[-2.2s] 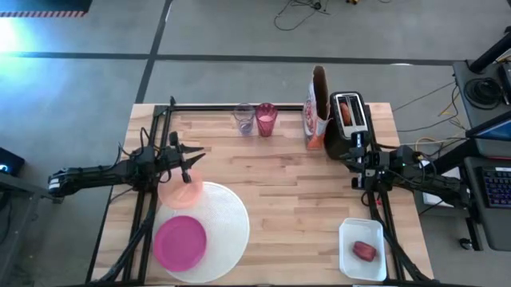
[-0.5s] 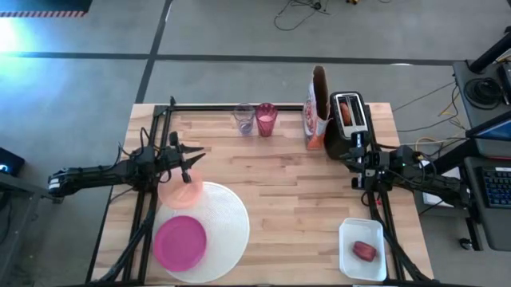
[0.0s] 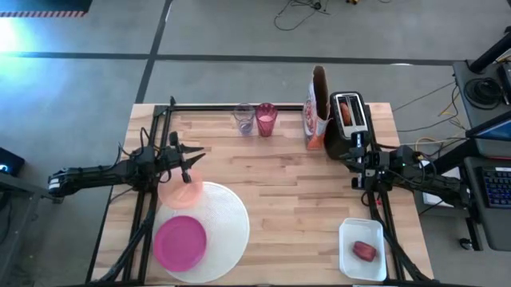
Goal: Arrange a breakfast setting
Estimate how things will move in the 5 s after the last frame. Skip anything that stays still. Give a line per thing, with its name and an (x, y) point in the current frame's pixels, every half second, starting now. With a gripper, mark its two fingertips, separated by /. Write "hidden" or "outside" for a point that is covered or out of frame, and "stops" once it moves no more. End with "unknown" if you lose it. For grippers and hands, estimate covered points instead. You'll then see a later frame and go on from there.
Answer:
robot's left gripper: (204, 149)/(206, 153) (204, 149)/(205, 153) (204, 149)/(205, 153) (199, 141)/(200, 145) (204, 135)/(205, 138) (218, 147)/(220, 150) (228, 173)/(230, 177) (226, 193)/(229, 198) (213, 198)/(216, 203) (195, 192)/(201, 198) (195, 190)/(200, 195)

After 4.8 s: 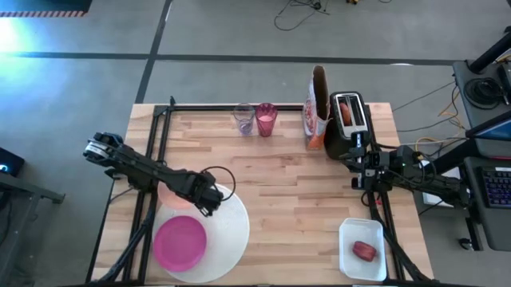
translucent peach bowl: (180, 187) (188, 178) (195, 160) (198, 140) stops
magenta plate: (180, 243) (180, 243) (180, 243) (180, 243) (180, 243) (180, 243) (180, 243) (180, 243) (180, 243) (179, 238) (180, 227)
robot's left gripper: (196, 191)/(202, 197) (202, 194)/(202, 194) (206, 176)/(206, 176) (209, 152)/(209, 152) (208, 148)/(209, 151) (213, 159)/(217, 164) (200, 215)/(206, 219) (197, 223)/(203, 228) (200, 230)/(207, 234) (203, 233)/(210, 236) (204, 233)/(205, 233)

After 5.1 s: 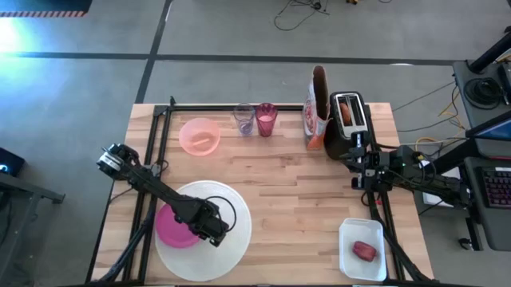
translucent peach bowl: (200, 136) (200, 136) (200, 136) (200, 136) (198, 133) (196, 128) (196, 124) stops
magenta plate: (180, 224) (196, 200) (210, 185) (219, 177) (213, 171) (200, 169) (192, 165) stops
robot's left gripper: (204, 233)/(204, 233) (207, 215)/(207, 215) (217, 206)/(217, 206) (220, 196)/(220, 196) (213, 191)/(213, 191) (198, 189)/(198, 189) (194, 182)/(194, 183) (199, 184)/(200, 187) (209, 207)/(210, 210) (205, 228)/(206, 230) (206, 225)/(207, 227)

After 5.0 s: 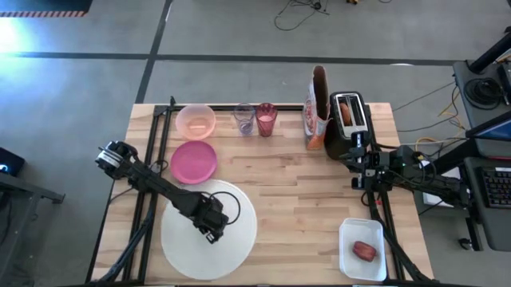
round white placemat: (209, 229) (224, 219) (235, 206) (235, 206) (236, 206) (242, 205) (251, 196) (257, 188) (259, 186) stops
robot's left gripper: (206, 225)/(207, 227) (222, 215)/(223, 217) (240, 195)/(241, 197) (234, 199)/(235, 200) (230, 203)/(231, 205) (238, 202)/(238, 203) (246, 193)/(246, 194) (252, 184)/(252, 185) (255, 183)/(255, 184) (257, 184)/(257, 186) (230, 180)/(233, 187)

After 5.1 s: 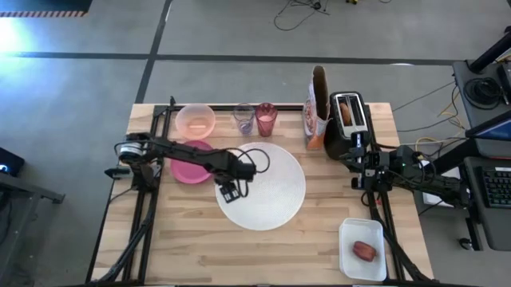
magenta plate: (193, 162) (193, 162) (193, 162) (204, 160) (243, 163) (269, 168) (280, 177) (283, 182) (282, 187) stops
robot's left gripper: (222, 178)/(226, 186) (204, 172)/(210, 181) (203, 177)/(205, 180) (215, 176)/(215, 176) (239, 179)/(239, 179) (263, 186)/(263, 186) (270, 195)/(270, 195) (272, 201)/(272, 201) (271, 202)/(270, 206) (247, 181)/(246, 188) (217, 149)/(220, 155)

